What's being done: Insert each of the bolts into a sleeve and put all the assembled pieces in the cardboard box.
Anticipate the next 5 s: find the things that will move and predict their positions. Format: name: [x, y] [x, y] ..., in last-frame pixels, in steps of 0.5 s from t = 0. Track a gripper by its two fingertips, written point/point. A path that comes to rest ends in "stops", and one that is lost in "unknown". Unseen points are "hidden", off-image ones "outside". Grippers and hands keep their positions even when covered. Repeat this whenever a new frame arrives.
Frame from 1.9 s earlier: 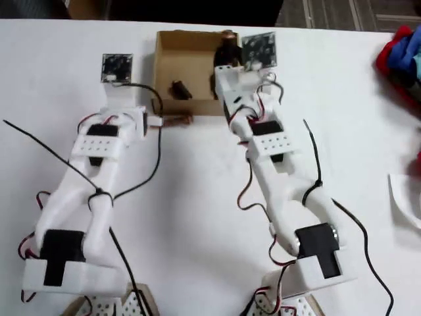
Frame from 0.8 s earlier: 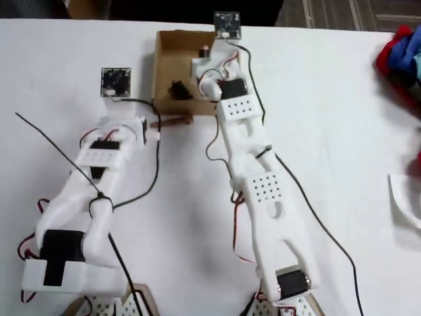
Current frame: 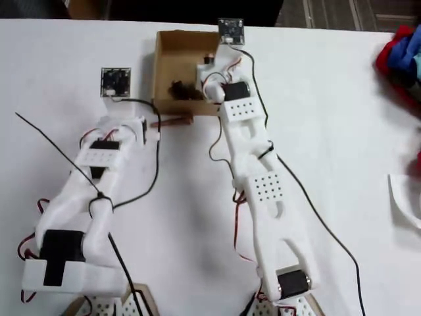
assembled copper bolt and black sleeve: [210, 70] [209, 79] hidden hidden hidden hidden [209, 84] stops
left gripper: [124, 132]/[133, 132] [124, 132]/[133, 132] [123, 132]/[133, 132] [117, 132]/[127, 132] [89, 134]/[99, 131] [108, 132]/[119, 134] [139, 125]/[150, 133] [155, 115]/[164, 128] [165, 117]/[172, 131] stops
right gripper: [204, 72]/[216, 70] [203, 80]/[216, 78] [202, 82]/[216, 80] [206, 83]/[221, 80] [191, 97]/[205, 90] [218, 88]/[232, 83] [267, 95]/[282, 95] [307, 135]/[322, 138] stops

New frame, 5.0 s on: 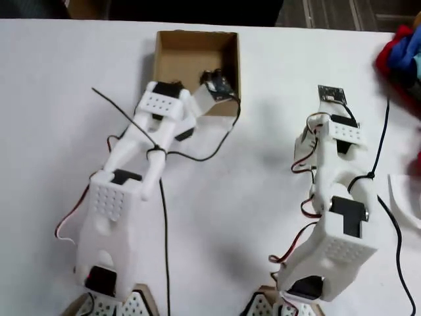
left gripper: [168, 117]/[176, 131] [165, 115]/[172, 128] [162, 113]/[170, 127] [166, 113]/[174, 127] [170, 113]/[177, 127] [168, 115]/[174, 130] [167, 116]/[173, 131] [165, 114]/[171, 129] [162, 113]/[169, 126] [157, 111]/[164, 124] [149, 108]/[158, 120]

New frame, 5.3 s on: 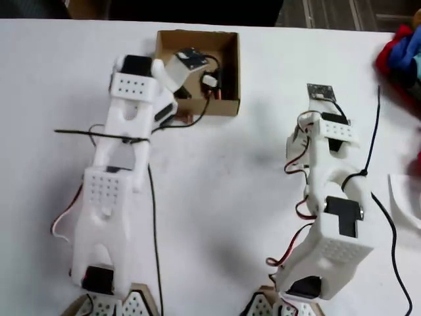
left gripper: [146, 103]/[155, 115] [67, 121]/[82, 126] [11, 159]/[23, 157] outside outside [0, 154]/[8, 151] [2, 151]/[17, 147] [2, 151]/[17, 147] [2, 151]/[17, 147] [2, 151]/[17, 147] [6, 150]/[21, 145]
right gripper: [300, 134]/[314, 137] [225, 128]/[239, 124] [154, 114]/[169, 106] [123, 130]/[138, 121] [125, 139]/[136, 130] [155, 127]/[165, 120] [149, 124]/[159, 117] [145, 130]/[155, 123] [146, 133]/[156, 126] [158, 133]/[168, 127] [171, 135]/[181, 129]

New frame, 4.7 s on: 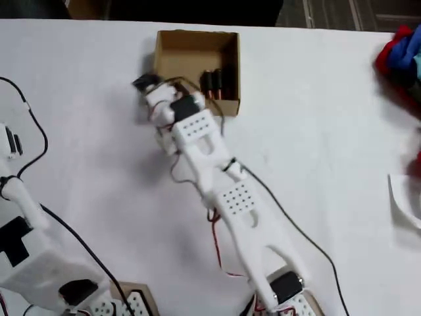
left gripper: [2, 151]/[17, 147] [8, 148]/[24, 145] [19, 145]/[35, 142] [65, 138]/[80, 138] [149, 125]/[161, 134] [166, 117]/[177, 127] [167, 114]/[183, 121] [169, 114]/[186, 118] [171, 112]/[189, 115] [173, 112]/[191, 114] [171, 116]/[188, 118]
right gripper: [164, 133]/[174, 127] [176, 136]/[186, 130] [189, 135]/[200, 130] [217, 122]/[228, 119] [271, 122]/[282, 121] [271, 153]/[282, 151] stops

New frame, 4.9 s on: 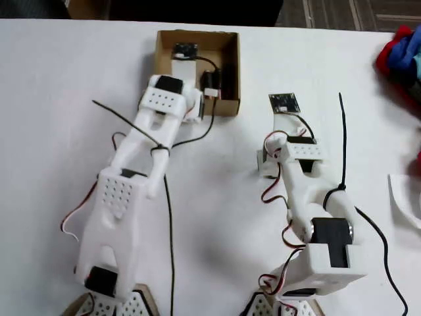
copper bolt: [172, 118] hidden hidden hidden [170, 122] [166, 126] [164, 127] [164, 127] [165, 126] [165, 121] [166, 121]
left gripper: [172, 114]/[189, 116] [169, 124]/[185, 126] [169, 121]/[185, 123] [170, 118]/[184, 120] [169, 113]/[183, 115] [164, 102]/[178, 105] [161, 103]/[172, 112] [159, 118]/[163, 134] [159, 122]/[163, 137] [161, 115]/[165, 129] [165, 114]/[168, 128]

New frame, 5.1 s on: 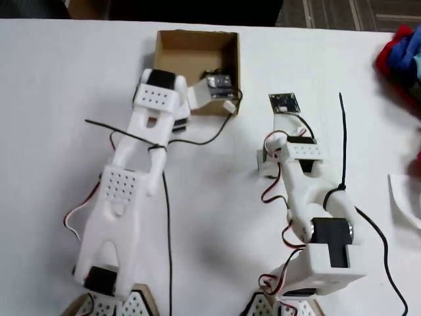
copper bolt: [166, 121] [166, 121] [166, 122] [166, 122] [165, 126] [165, 127] hidden hidden [143, 105] [165, 99] [191, 91]
left gripper: [166, 113]/[168, 128] [166, 113]/[168, 128] [165, 115]/[167, 131] [164, 112]/[166, 128] [159, 118]/[162, 132] [162, 122]/[164, 131] [171, 123]/[174, 131] [168, 115]/[172, 123] [146, 96]/[153, 100] [161, 88]/[171, 92] [185, 83]/[198, 88]
right gripper: [271, 152]/[282, 151] [271, 152]/[282, 151] [271, 152]/[282, 151] [271, 152]/[282, 151] [271, 152]/[282, 151] [271, 152]/[282, 151] [271, 152]/[282, 151] [270, 151]/[282, 149] [267, 144]/[278, 142] [258, 139]/[270, 137] [247, 134]/[261, 132]

